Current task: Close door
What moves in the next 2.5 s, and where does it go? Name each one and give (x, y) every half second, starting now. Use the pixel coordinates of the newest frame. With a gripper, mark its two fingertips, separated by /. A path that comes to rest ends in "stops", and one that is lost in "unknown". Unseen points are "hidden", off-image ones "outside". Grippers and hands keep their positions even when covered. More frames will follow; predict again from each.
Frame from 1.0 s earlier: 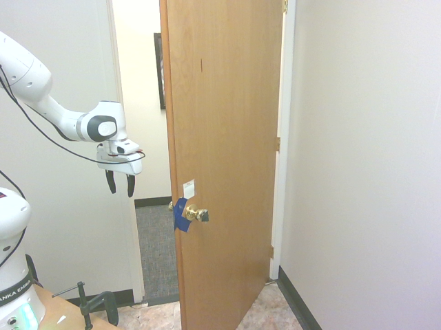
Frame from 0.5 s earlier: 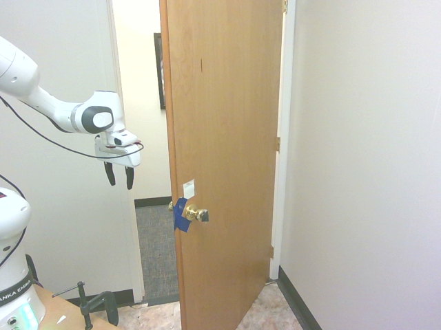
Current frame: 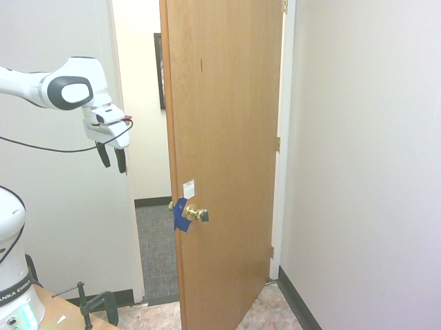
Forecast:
robot gripper: (107, 166)/(123, 173) (136, 165)/(147, 175) (164, 173)/(174, 185) (176, 177)/(186, 189) (182, 172)/(191, 184) (193, 175)/(201, 188)

